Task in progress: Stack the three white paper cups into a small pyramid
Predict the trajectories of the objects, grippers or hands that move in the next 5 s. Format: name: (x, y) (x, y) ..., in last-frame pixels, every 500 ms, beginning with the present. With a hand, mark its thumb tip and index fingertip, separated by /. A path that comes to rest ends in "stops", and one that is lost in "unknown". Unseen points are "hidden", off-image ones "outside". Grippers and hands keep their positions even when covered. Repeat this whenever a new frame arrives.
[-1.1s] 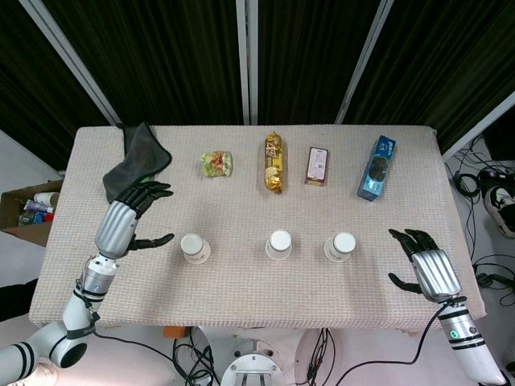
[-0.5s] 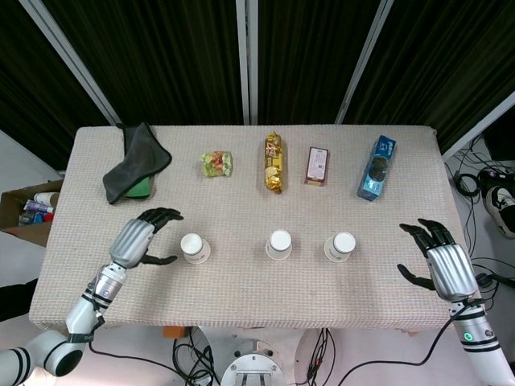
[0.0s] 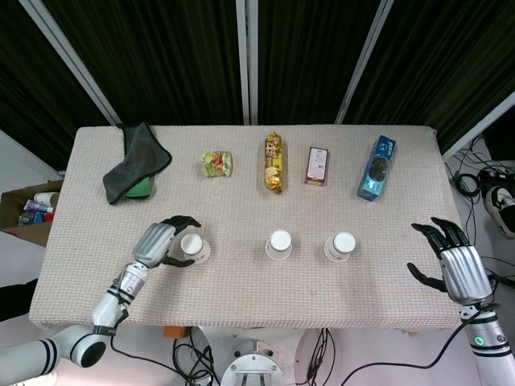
white paper cup: (194, 248) (202, 248) (233, 248) (243, 244) (247, 245) stops
white paper cup: (340, 247) (340, 247) (340, 247) (340, 247) (340, 247) (340, 247) (340, 247) (340, 247) (339, 246) (337, 244) (329, 236)
left robot hand: (195, 261)/(201, 226) (202, 258)/(204, 232) (231, 258)/(236, 232) (243, 254)/(248, 230) (247, 255)/(253, 230) (249, 256)/(256, 229) (246, 257)/(258, 225) (236, 256)/(248, 216) (196, 243)/(198, 197) (173, 246)/(172, 199) (163, 246)/(161, 199)
right robot hand: (407, 264)/(411, 224) (409, 265)/(413, 228) (411, 265)/(415, 228) (414, 266)/(419, 230) (417, 266)/(422, 230) (418, 266)/(423, 231) (419, 266)/(424, 232) (408, 265)/(410, 230) (367, 259)/(357, 225) (344, 253)/(333, 228) (338, 245)/(327, 220)

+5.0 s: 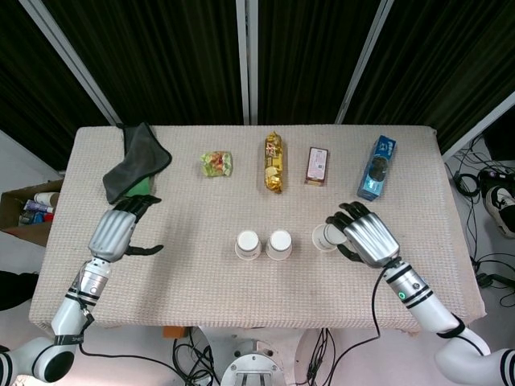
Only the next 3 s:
white paper cup: (329, 236) (278, 236) (261, 237) stops
left robot hand: (163, 246)/(161, 199) (158, 249)/(155, 202) (157, 249)/(153, 202) (158, 249)/(154, 202) (159, 249)/(155, 203) (159, 249)/(154, 202) (153, 245)/(149, 199)
right robot hand: (338, 245)/(327, 220) (287, 243)/(270, 220) (269, 244)/(252, 221) (270, 243)/(253, 220) (273, 242)/(255, 220) (271, 243)/(250, 219) (284, 238)/(257, 203)

